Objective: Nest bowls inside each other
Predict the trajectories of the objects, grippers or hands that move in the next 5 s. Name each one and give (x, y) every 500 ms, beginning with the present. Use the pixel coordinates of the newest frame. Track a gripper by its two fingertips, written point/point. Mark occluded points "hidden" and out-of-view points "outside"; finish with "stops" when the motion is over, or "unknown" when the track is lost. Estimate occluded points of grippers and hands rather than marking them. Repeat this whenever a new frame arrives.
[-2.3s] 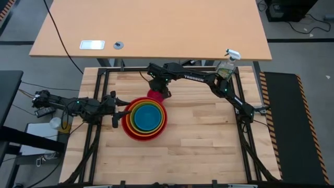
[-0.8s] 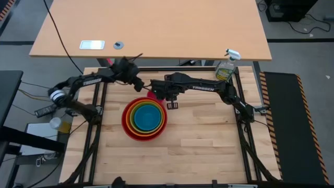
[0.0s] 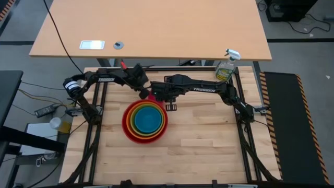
small pink bowl: (157, 97) (157, 97) (157, 97) (157, 97) (157, 98) (155, 100) (152, 97) (145, 115) (143, 129) (146, 128) (148, 128)
large red bowl: (145, 122) (145, 122) (145, 122) (145, 123) (144, 127) (144, 129) stops
orange bowl: (146, 121) (146, 121) (146, 121) (146, 122) (146, 126) (145, 128) stops
yellow-green bowl: (147, 120) (147, 121) (147, 121) (147, 122) (147, 125) (146, 128) stops
blue bowl: (148, 120) (148, 121) (148, 121) (148, 122) (147, 125) (147, 128) stops
robot's left gripper: (144, 89)/(148, 94) (146, 91)/(146, 91) (143, 83)/(143, 83) (149, 87)/(151, 92) (150, 92)/(153, 98) (152, 94)/(152, 95) (152, 88)/(152, 88) (144, 105)/(144, 105) (147, 117)/(147, 119) (147, 117)/(147, 123) (145, 112)/(146, 121)
robot's right gripper: (168, 97)/(167, 94) (167, 97)/(167, 94) (175, 93)/(175, 89) (170, 89)/(171, 85) (175, 97)/(176, 94) (175, 97)/(176, 94) (175, 98)/(176, 95) (174, 104)/(175, 101) (170, 110)/(170, 107) (169, 114)/(169, 111) (169, 114)/(169, 111)

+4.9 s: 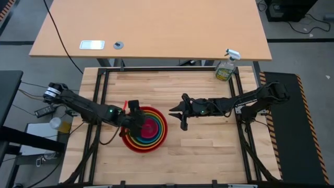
robot's left gripper: (145, 111)/(145, 121) (145, 118)/(145, 126) (136, 121)/(135, 128) (125, 109)/(125, 116) (127, 112)/(126, 119) (126, 117)/(124, 124) (126, 117)/(124, 124) (127, 115)/(126, 122) stops
robot's right gripper: (169, 114)/(169, 110) (171, 112)/(171, 108) (187, 103)/(187, 100) (205, 93)/(206, 90) (214, 93)/(215, 90) (211, 95)/(211, 93) (211, 93)/(212, 91) (218, 83)/(220, 81) stops

